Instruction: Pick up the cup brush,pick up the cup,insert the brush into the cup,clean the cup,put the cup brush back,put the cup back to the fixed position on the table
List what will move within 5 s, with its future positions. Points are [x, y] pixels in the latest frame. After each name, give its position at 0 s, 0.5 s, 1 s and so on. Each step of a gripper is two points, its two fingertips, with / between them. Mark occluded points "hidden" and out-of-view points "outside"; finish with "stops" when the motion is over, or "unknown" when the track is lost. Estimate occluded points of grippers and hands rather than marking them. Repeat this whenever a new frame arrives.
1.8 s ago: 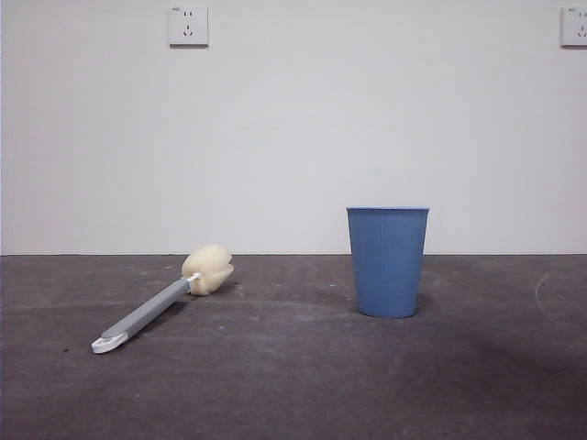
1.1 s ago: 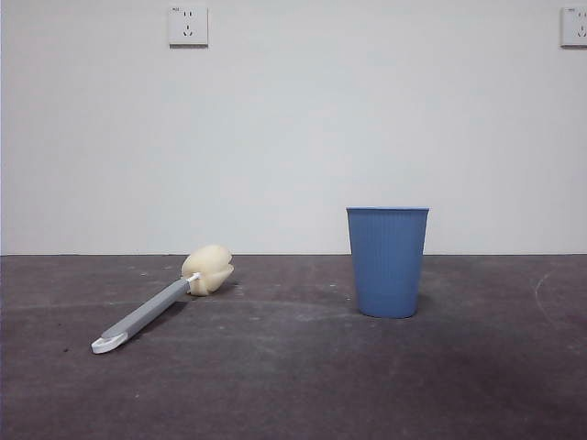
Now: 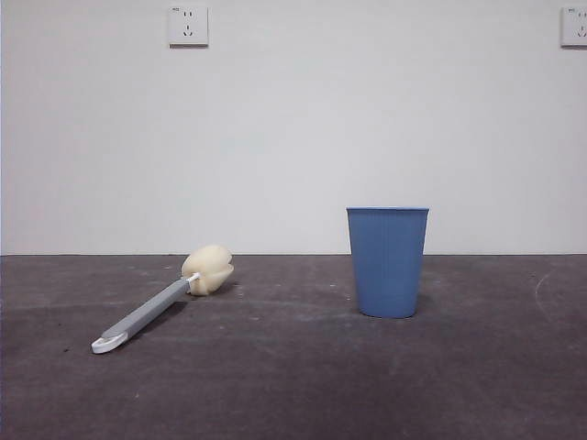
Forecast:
sponge cup brush with grey handle: [170, 294] [170, 294] [170, 294] [170, 294] [170, 294] [170, 295] [174, 295] [177, 286] [172, 208] [156, 94] [134, 76]
left gripper: outside outside [86, 208]/[171, 201] [90, 267]/[177, 268] [102, 319]/[184, 329] [112, 327]/[162, 337] [119, 329]/[145, 339] [118, 319]/[140, 329] [105, 238]/[127, 246] [74, 122]/[95, 127] [46, 100]/[65, 106]
right gripper: outside outside [570, 9]/[585, 60] [567, 9]/[585, 59] [565, 8]/[585, 59] [564, 8]/[585, 58] [564, 7]/[585, 58] [563, 8]/[585, 58] [517, 48]/[559, 100] [430, 141]/[500, 186] [378, 237]/[446, 257]

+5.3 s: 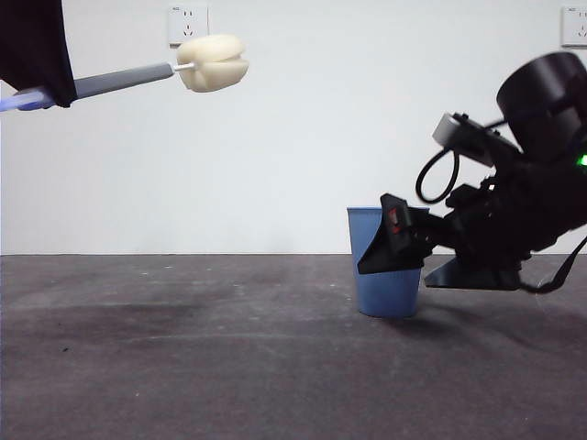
sponge cup brush with grey handle: [136, 77] [136, 77] [133, 84] [141, 98] [173, 118] [219, 156] [276, 195] [237, 206] [193, 195] [268, 217] [232, 207]
blue ribbed plastic cup: [387, 260] [389, 259] [393, 238] [430, 214] [481, 189] [455, 166] [415, 185] [400, 191] [407, 191] [394, 186] [390, 180]
left gripper: [48, 100]/[67, 105] [48, 100]/[67, 105] [36, 105]/[53, 111] [9, 117]/[21, 124] [11, 135]/[16, 143] [60, 173]/[62, 182] [134, 216]/[135, 226] [82, 229]/[78, 239] [22, 208]/[22, 218] [124, 257]/[126, 268] [71, 245]/[70, 256]
right gripper: [359, 269]/[426, 282] [357, 288]/[408, 296] [362, 270]/[405, 275] [425, 256]/[453, 244] [516, 236]/[514, 205] [508, 207]/[490, 174] [480, 222]/[451, 182] [467, 224]/[435, 183] [469, 223]/[441, 183] [458, 222]/[432, 180] [446, 223]/[437, 184]

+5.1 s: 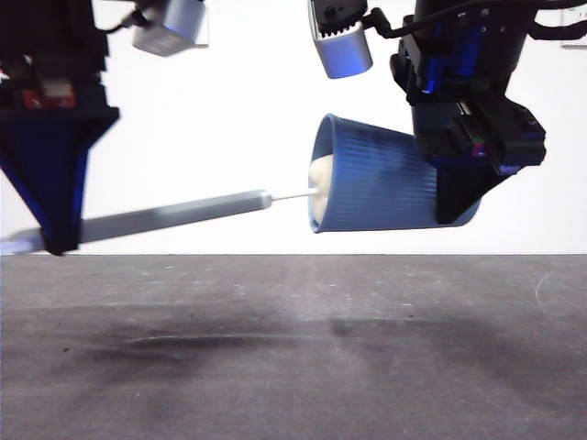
sponge cup brush with grey handle: [225, 205] [144, 165] [197, 176] [202, 287] [193, 299] stops
blue ribbed plastic cup: [389, 179] [413, 166] [404, 7] hidden hidden hidden [424, 120] [402, 214] [399, 253] [401, 263] [401, 263]
left gripper: [60, 243]/[59, 254] [3, 184]/[3, 193] [128, 215]/[148, 222] [152, 330]/[175, 335] [143, 339]/[169, 347] [113, 304]/[205, 297] [92, 90]/[173, 50] [0, 46]/[9, 10] [0, 46]/[1, 10] outside outside
right gripper: [444, 223]/[437, 185] [443, 221]/[449, 186] outside outside outside outside [393, 174]/[447, 172] [382, 259]/[426, 253] [378, 292]/[417, 289] [373, 313]/[431, 309] [409, 289]/[499, 292]

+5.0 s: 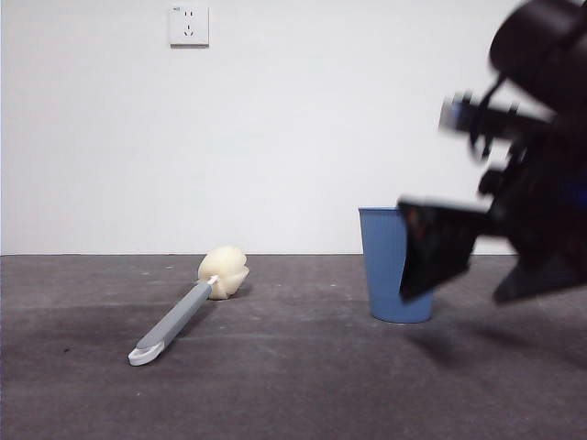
right gripper: [404, 297]/[495, 299] [526, 109]/[585, 137] outside outside outside outside outside outside outside outside outside

